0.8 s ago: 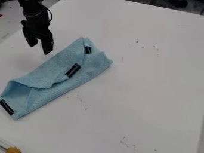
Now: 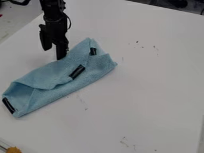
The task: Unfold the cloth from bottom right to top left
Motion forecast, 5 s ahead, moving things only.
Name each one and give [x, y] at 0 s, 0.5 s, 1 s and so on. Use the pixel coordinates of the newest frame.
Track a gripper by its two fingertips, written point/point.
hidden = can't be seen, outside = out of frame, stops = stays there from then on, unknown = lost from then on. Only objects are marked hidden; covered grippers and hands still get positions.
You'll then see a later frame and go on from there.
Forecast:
light blue cloth with black tape: [61, 77] [61, 77] [61, 77] [61, 77] [61, 77] [61, 77] [61, 77] [59, 75] [52, 71] [50, 66] [48, 64]
black robot gripper: [47, 49]/[61, 58] [47, 35]/[61, 47] [55, 42]/[72, 53] [63, 57]/[80, 67] [68, 67]/[83, 77] [68, 64]/[79, 71] [69, 62]/[75, 64] [61, 52]/[65, 54] [43, 50]/[47, 51] [41, 45]/[45, 47] [33, 35]/[43, 42]

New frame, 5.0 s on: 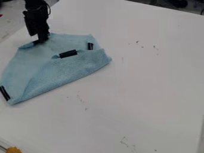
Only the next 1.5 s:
black robot gripper: [33, 35]/[43, 42] [25, 25]/[36, 34] [22, 21]/[35, 30] [28, 26]/[43, 33]

